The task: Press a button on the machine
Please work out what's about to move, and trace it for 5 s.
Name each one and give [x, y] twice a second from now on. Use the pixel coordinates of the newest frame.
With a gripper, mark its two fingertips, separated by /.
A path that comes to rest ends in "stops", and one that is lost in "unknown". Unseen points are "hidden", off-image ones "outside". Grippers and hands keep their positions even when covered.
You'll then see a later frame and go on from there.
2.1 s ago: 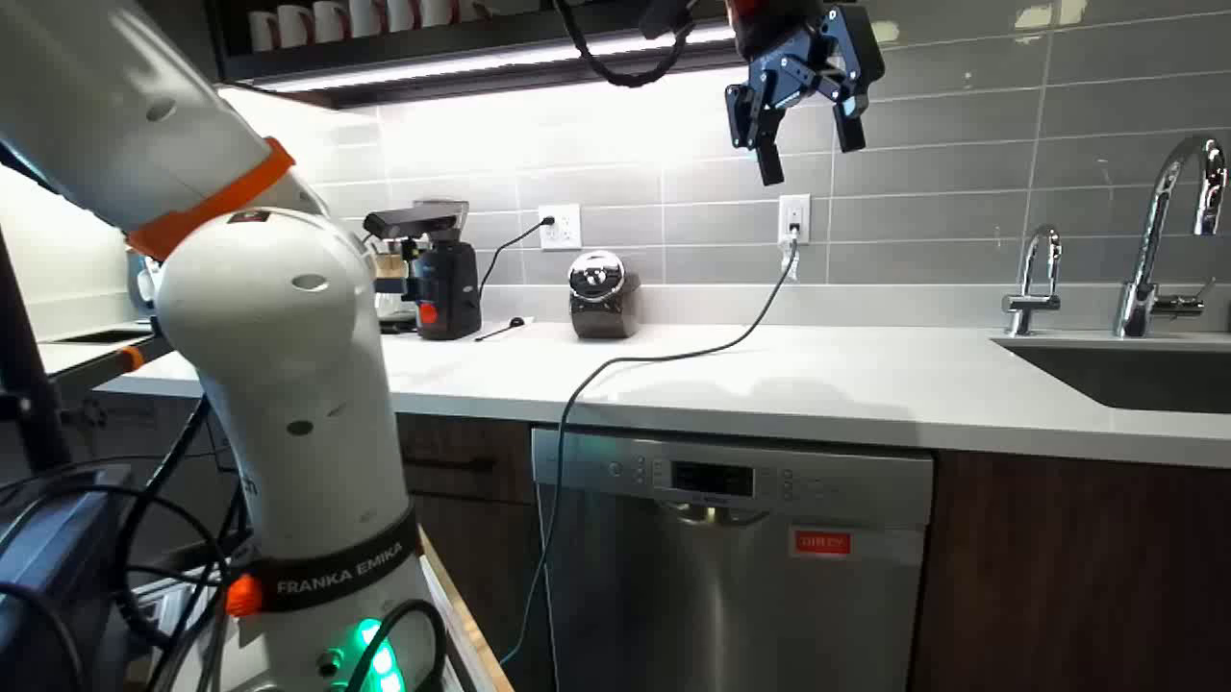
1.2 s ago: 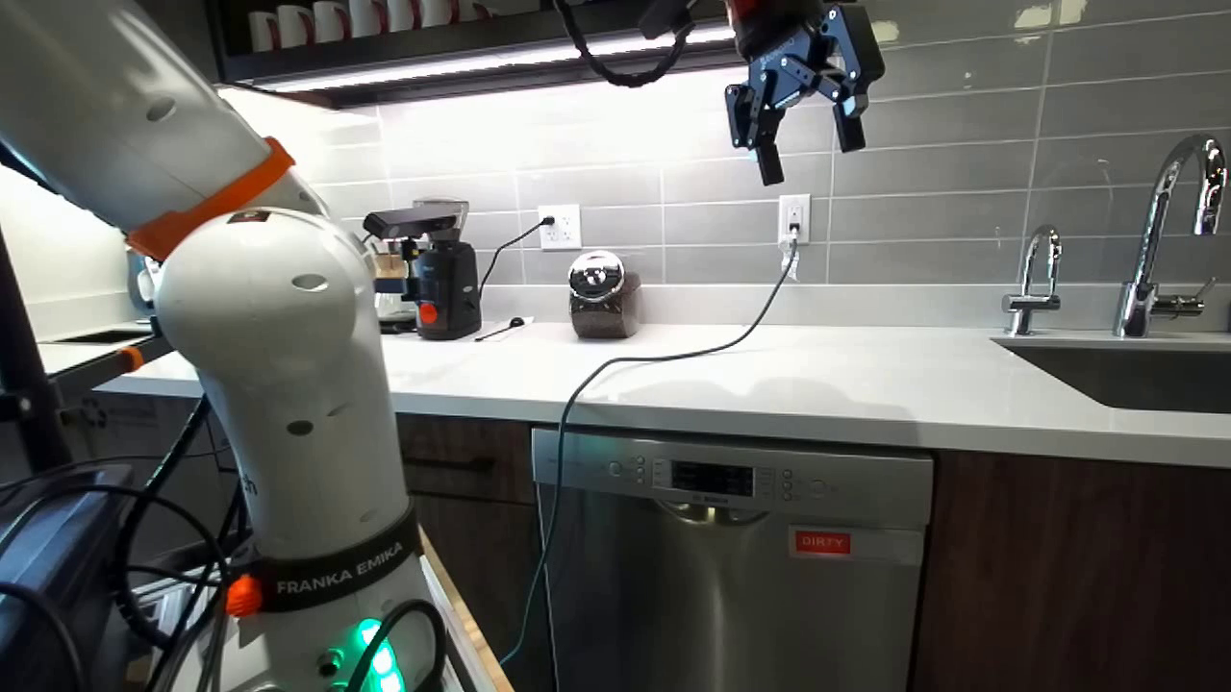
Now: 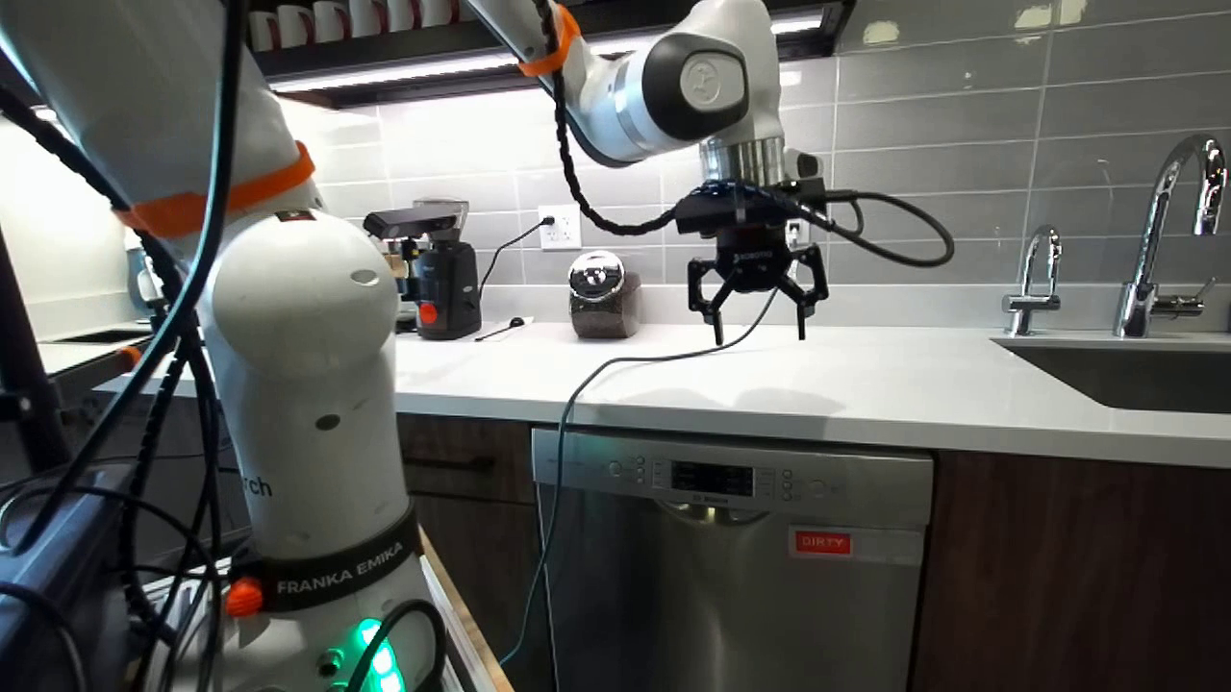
gripper: [801, 337]/[725, 343] [775, 389]/[705, 391] [768, 418]/[700, 417] [769, 436]/[701, 429] [777, 457]/[711, 449] [774, 477]/[713, 467] [767, 493]/[739, 489] [759, 505]/[759, 505] stops

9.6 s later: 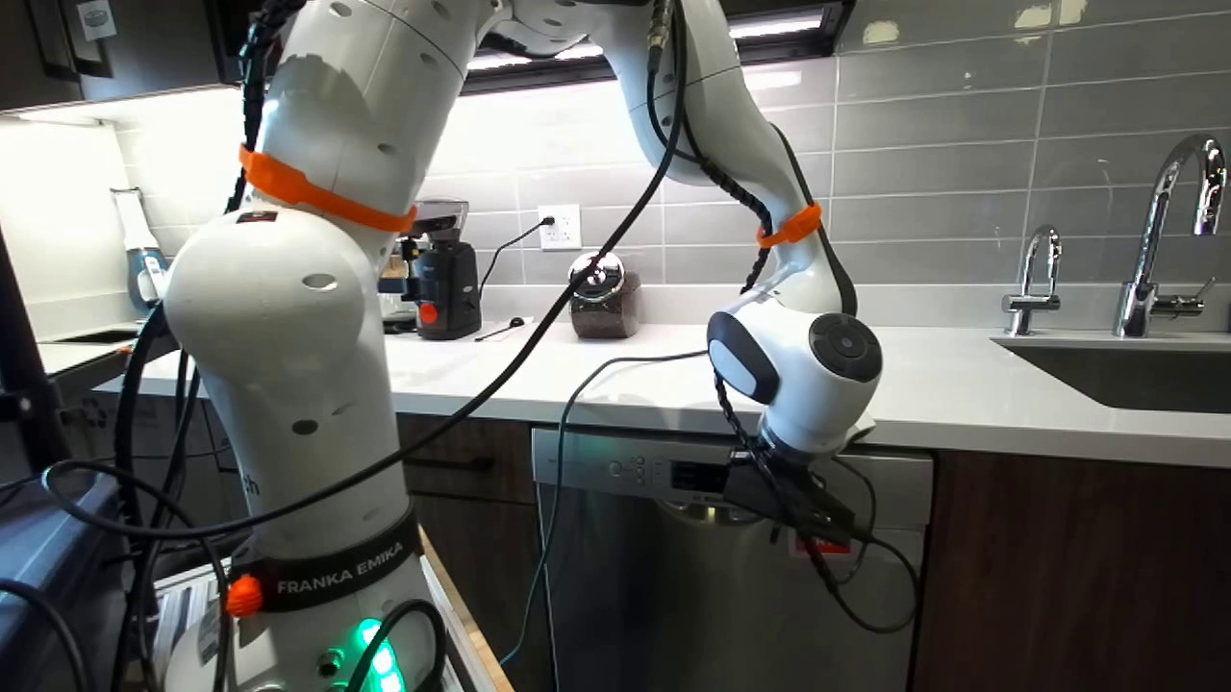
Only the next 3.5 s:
gripper: [760, 498]/[759, 498] [771, 497]/[770, 497] [786, 505]/[776, 504] [802, 511]/[754, 503] [815, 505]/[747, 495] [816, 490]/[747, 480] [813, 460]/[743, 452] [807, 429]/[738, 424]

